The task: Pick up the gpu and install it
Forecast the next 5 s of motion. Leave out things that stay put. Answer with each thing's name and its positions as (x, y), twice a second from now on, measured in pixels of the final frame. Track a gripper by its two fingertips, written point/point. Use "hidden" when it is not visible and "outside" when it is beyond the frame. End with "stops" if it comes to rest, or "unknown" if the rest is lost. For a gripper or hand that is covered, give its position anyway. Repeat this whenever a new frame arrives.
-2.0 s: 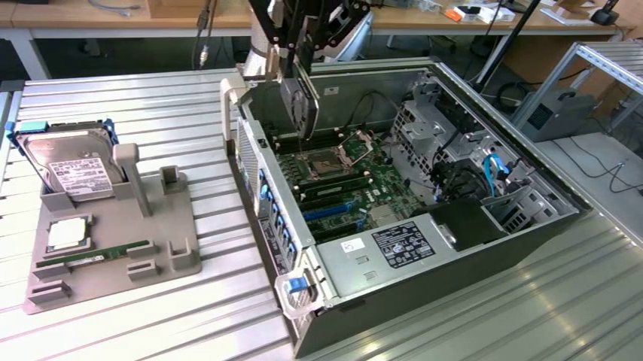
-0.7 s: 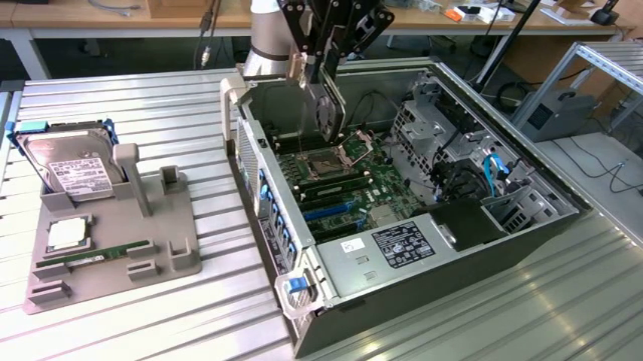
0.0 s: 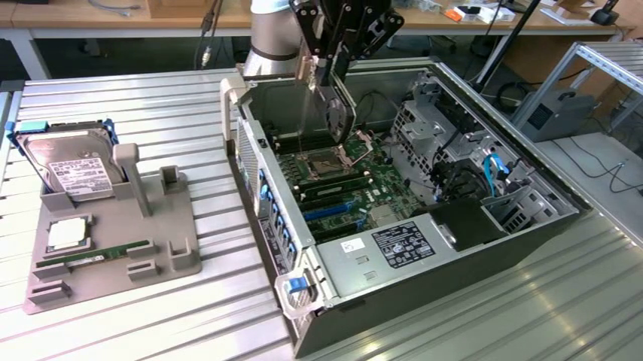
graphics card: (332, 99) (339, 101) (348, 103) (361, 103) (372, 105) (379, 105) (386, 106) (392, 107) (399, 108) (404, 110) (403, 113)
gripper: (336, 80)/(324, 80) (344, 82)/(332, 82) (353, 84)/(342, 84) (366, 87)/(355, 87) (378, 88)/(368, 88) (387, 89)/(377, 90) (396, 91)/(386, 91) (403, 93)/(393, 93) (407, 95)/(398, 95) (412, 98)/(402, 98) (410, 103)/(401, 103)

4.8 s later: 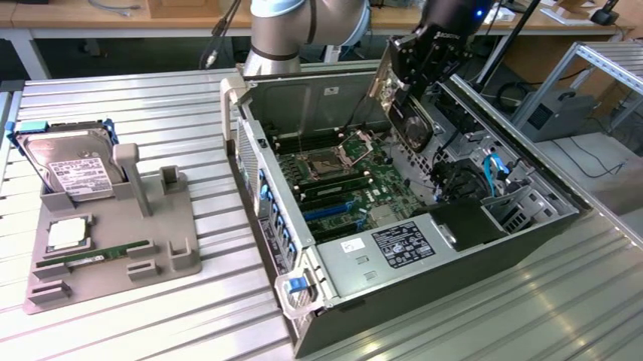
gripper: (411, 101)/(402, 101) (409, 105)/(400, 106) (407, 111)/(398, 111) (407, 111)/(398, 112) (406, 111)/(398, 112) (406, 111)/(398, 113) (406, 112)/(399, 114) (406, 112)/(399, 115) stops

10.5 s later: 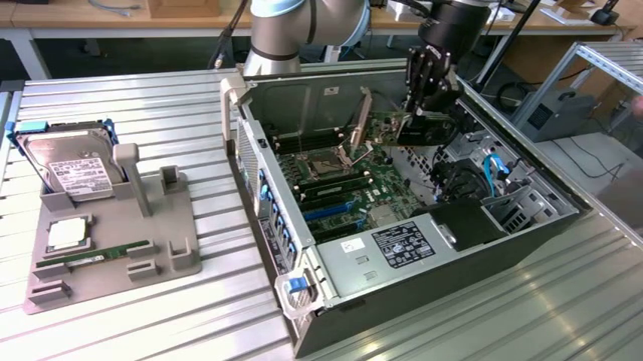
graphics card: (405, 128) (404, 128) (403, 127) (399, 125) (399, 125) (395, 127) (388, 130) (383, 135) (379, 139) (377, 141) (374, 145)
gripper: (410, 118)/(415, 124) (411, 118)/(416, 124) (411, 118)/(417, 124) (407, 113)/(412, 119) (406, 113)/(412, 119) (400, 114)/(406, 121) (393, 118)/(399, 125) (389, 122)/(394, 129) (385, 126)/(390, 133) (383, 129)/(388, 136) (381, 132)/(386, 139)

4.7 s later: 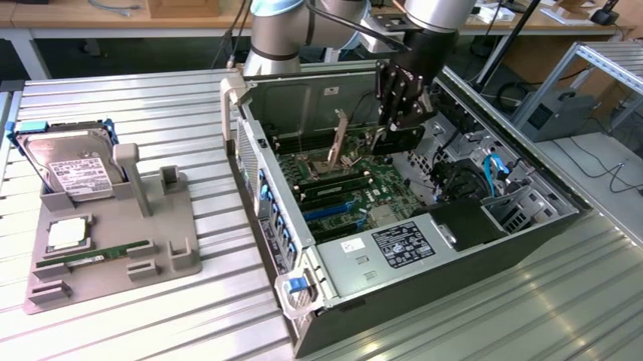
graphics card: (376, 143) (373, 146) (371, 149) (369, 150) (367, 152) (366, 154) (364, 158) (362, 159) (358, 162) (358, 166) (358, 171)
gripper: (382, 130)/(387, 137) (380, 133)/(385, 140) (378, 136)/(383, 143) (377, 137)/(381, 144) (375, 140)/(380, 147) (373, 142)/(378, 149) (371, 144)/(375, 152) (368, 147)/(372, 154) (365, 149)/(370, 156) (365, 154)/(369, 161) (367, 159)/(371, 167)

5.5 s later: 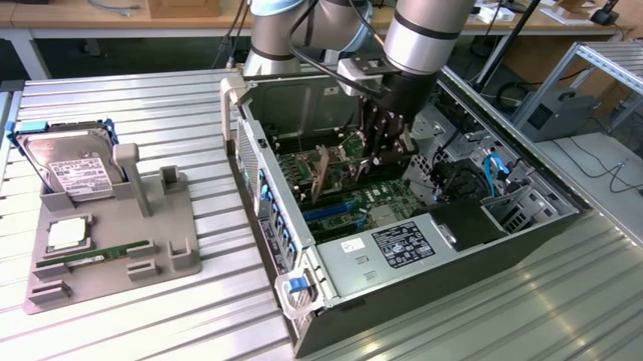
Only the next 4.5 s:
graphics card: (359, 176) (358, 178) (357, 180) (355, 183) (352, 185) (349, 188) (345, 191) (339, 193) (333, 194) (330, 196)
gripper: (367, 162)/(371, 170) (366, 163)/(371, 171) (366, 166)/(371, 174) (362, 170)/(366, 178) (357, 174)/(361, 182) (354, 175)/(359, 183) (353, 178)/(357, 186) (350, 180)/(355, 188) (338, 182)/(342, 190) (330, 185)/(334, 193)

